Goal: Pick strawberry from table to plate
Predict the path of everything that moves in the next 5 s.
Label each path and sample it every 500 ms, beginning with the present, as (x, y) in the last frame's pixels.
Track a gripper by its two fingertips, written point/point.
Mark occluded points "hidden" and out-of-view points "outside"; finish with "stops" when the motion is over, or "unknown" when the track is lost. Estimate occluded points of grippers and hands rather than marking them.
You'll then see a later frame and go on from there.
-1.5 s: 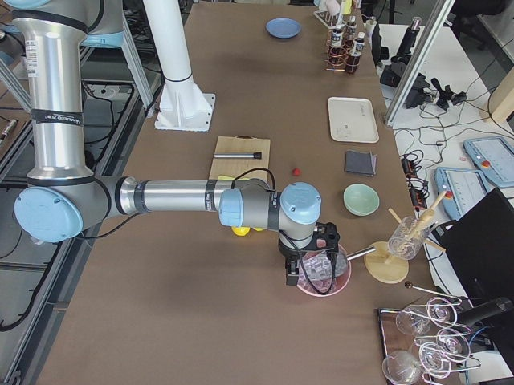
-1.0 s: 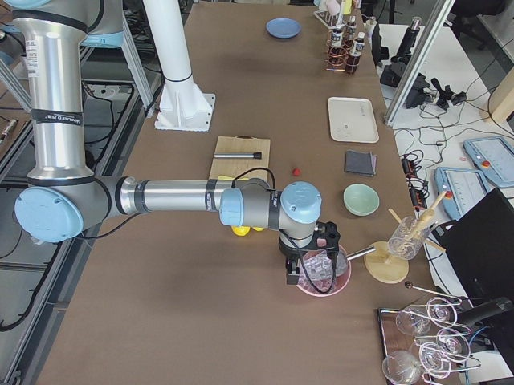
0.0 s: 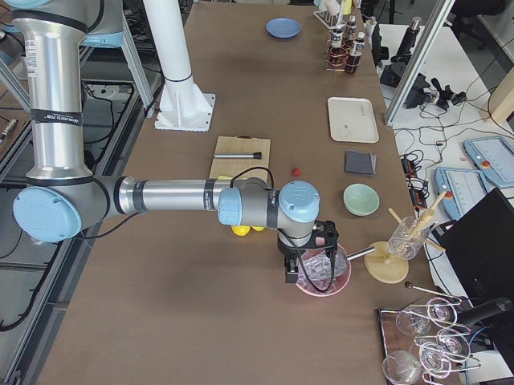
robot's left gripper: outside outside outside outside outside outside outside/(282, 0) outside/(277, 4) (279, 3)/(276, 7) (280, 9)/(278, 13) (281, 11)/(279, 16)
robot's right gripper: (289, 247)/(290, 277) (290, 246)/(291, 276) (291, 245)/(292, 275) (293, 243)/(294, 272) (295, 236)/(296, 266) (300, 216)/(303, 243) (309, 185)/(310, 209) (311, 172)/(313, 195) (311, 169)/(313, 191) (311, 162)/(313, 184) (311, 161)/(313, 183)

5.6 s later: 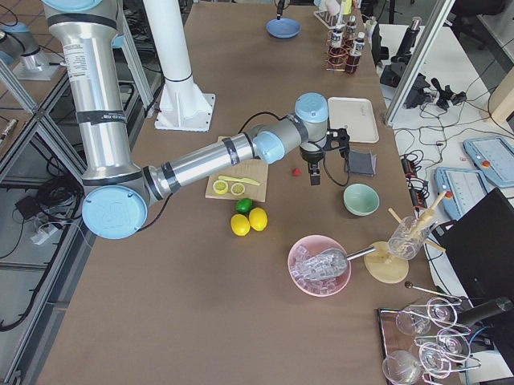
blue plate: (283, 28) (283, 28) (280, 28) (277, 29) (281, 28) (290, 27) (297, 32) (304, 41) (294, 69) (279, 101) (273, 108)
robot's left gripper: (279, 15)/(277, 19) (279, 16)/(277, 20) (278, 19)/(277, 21) (277, 21)/(277, 21) (283, 21)/(283, 21) (291, 17)/(291, 17) (296, 18)/(296, 18) (301, 35)/(301, 35) (295, 61)/(295, 62) (273, 88)/(273, 88) (266, 97)/(266, 97)
robot's right gripper: (312, 160)/(315, 183) (313, 161)/(316, 183) (313, 162)/(316, 184) (315, 161)/(317, 184) (316, 162)/(318, 185) (315, 162)/(318, 185) (317, 164)/(319, 187) (319, 165)/(320, 186) (313, 160)/(314, 179) (308, 158)/(307, 177) (304, 157)/(303, 176)

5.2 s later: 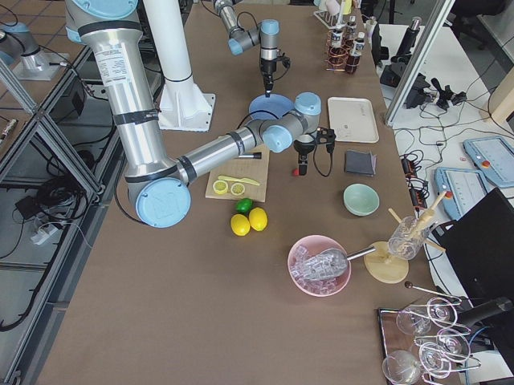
small red strawberry: (296, 172) (296, 172) (296, 172) (296, 172) (297, 172) (297, 171) (297, 162) (298, 140) (289, 130) (280, 120) (273, 112)
robot's left gripper: (266, 98)/(266, 98) (266, 98)/(266, 98) (268, 93)/(269, 96) (273, 83)/(275, 88) (275, 81)/(278, 86) (277, 79)/(280, 84) (279, 76)/(283, 80) (291, 60)/(294, 64) (302, 38)/(303, 42) (302, 26)/(303, 30) (301, 25)/(302, 28)
robot's right gripper: (303, 156)/(302, 174) (299, 155)/(300, 173) (303, 158)/(303, 176) (302, 161)/(302, 178) (299, 162)/(299, 178) (298, 166)/(298, 177) (299, 162)/(299, 167) (298, 133)/(298, 139) (281, 112)/(281, 117) (274, 108)/(274, 113) (275, 112)/(276, 117)

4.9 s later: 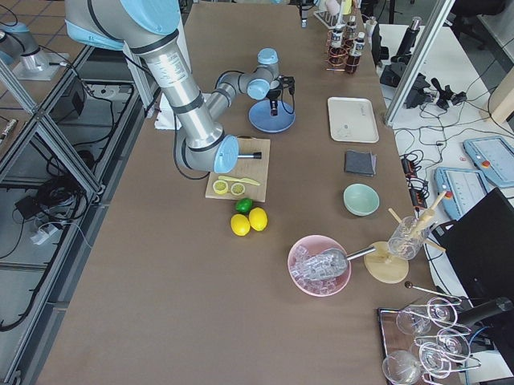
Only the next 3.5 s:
robot's left gripper: (301, 25)/(303, 28) (301, 25)/(302, 28) (301, 25)/(302, 28) (303, 22)/(304, 26) (310, 4)/(308, 11) outside outside outside
robot's right gripper: (275, 111)/(276, 116) (275, 116)/(275, 120) (276, 108)/(276, 120) (284, 101)/(283, 115) (303, 128)/(306, 144) (315, 196)/(320, 218) (310, 254)/(313, 283) (301, 265)/(303, 296)

